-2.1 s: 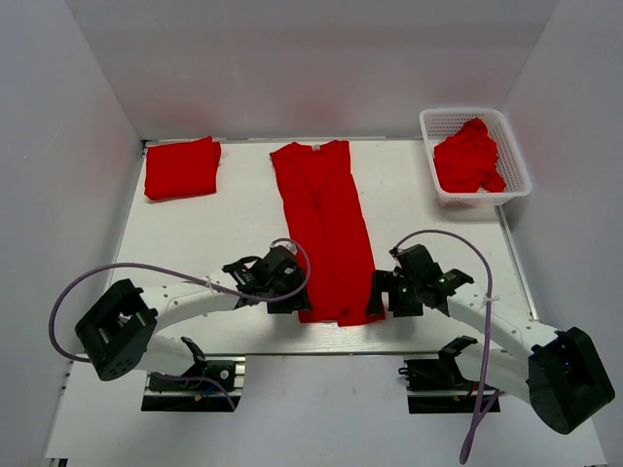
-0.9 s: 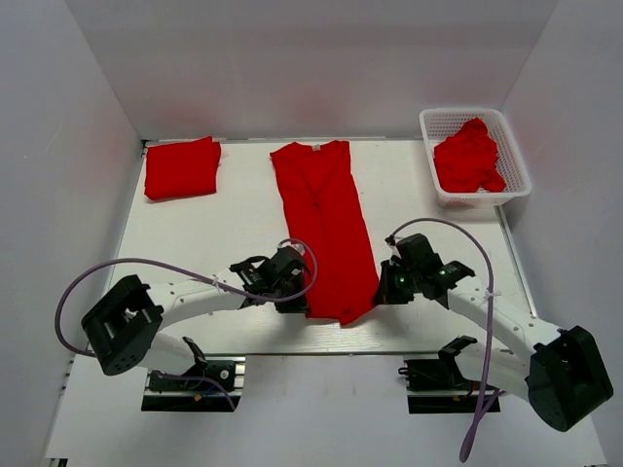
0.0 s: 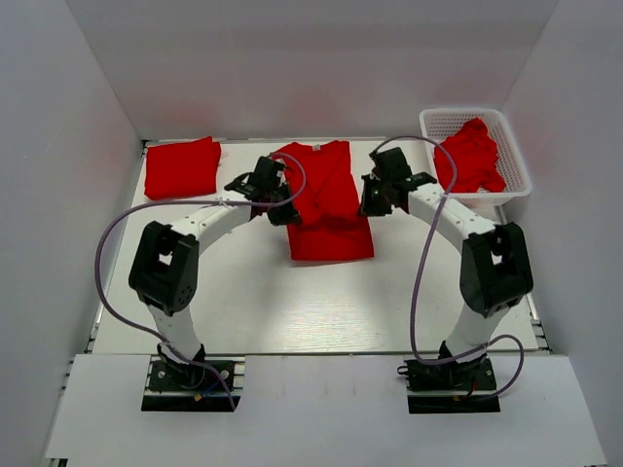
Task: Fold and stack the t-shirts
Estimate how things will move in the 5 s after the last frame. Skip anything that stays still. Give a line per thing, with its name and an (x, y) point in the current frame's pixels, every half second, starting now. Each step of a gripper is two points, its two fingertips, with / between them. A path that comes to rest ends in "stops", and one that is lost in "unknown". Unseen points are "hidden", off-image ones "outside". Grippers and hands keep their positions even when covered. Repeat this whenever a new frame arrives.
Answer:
robot's left gripper: (300, 221)/(300, 221) (292, 207)/(292, 207) (280, 214)/(303, 203) (274, 222)/(298, 213) (283, 250)/(308, 244) (295, 253)/(301, 251) (297, 254)/(298, 254) (302, 251)/(303, 251) (311, 204)/(312, 204) (295, 184)/(296, 184) (295, 173)/(296, 173)
robot's right gripper: (359, 214)/(359, 214) (354, 194)/(354, 194) (340, 188)/(363, 191) (351, 208)/(376, 210) (352, 231)/(376, 233) (351, 236)/(374, 239) (361, 246)/(361, 246) (368, 247)/(368, 247) (371, 211)/(371, 211) (373, 184)/(373, 184) (369, 170)/(369, 170)

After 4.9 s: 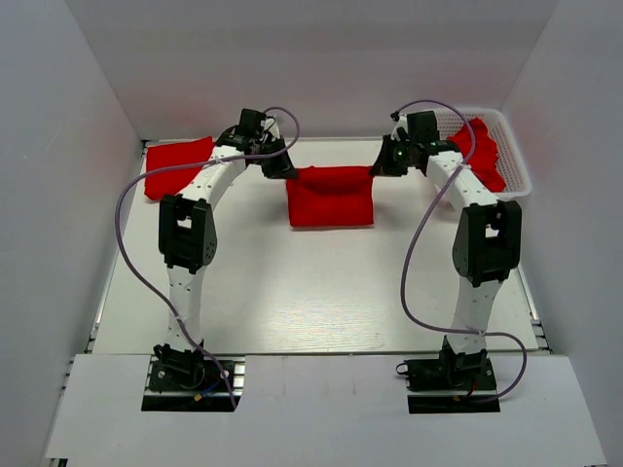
red t-shirt: (330, 197) (327, 192) (327, 192) (327, 192) (327, 192) (330, 191) (289, 176) (248, 163) (211, 147) (192, 142) (182, 158)
robot's left gripper: (296, 177)/(297, 176) (294, 171)/(295, 170) (272, 168)/(293, 160) (281, 190)/(304, 187) (285, 192)/(308, 192) (304, 193)/(304, 193) (279, 167)/(280, 168) (236, 147)/(237, 148) (202, 129)/(203, 130) (179, 122)/(181, 122) (165, 138)/(166, 138)
robot's right gripper: (371, 173)/(371, 173) (365, 169)/(365, 169) (356, 156)/(376, 159) (373, 178)/(397, 180) (390, 183)/(418, 184) (400, 186)/(430, 187) (407, 186)/(437, 187) (407, 188)/(438, 189) (407, 188)/(438, 189) stops

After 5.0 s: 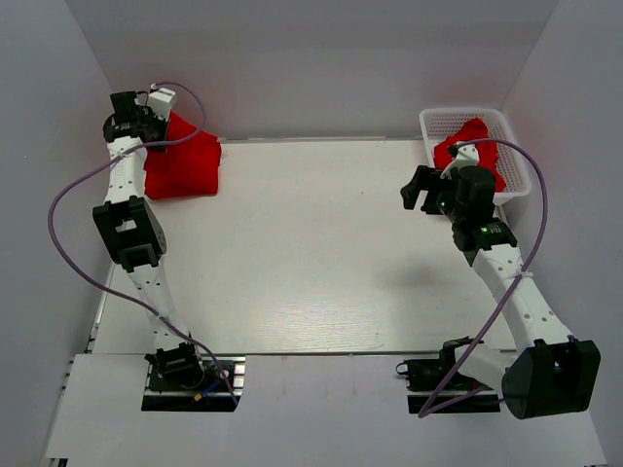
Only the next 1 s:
robot's left gripper: (163, 142)/(165, 143) (130, 144)/(160, 148) (176, 142)/(204, 141)

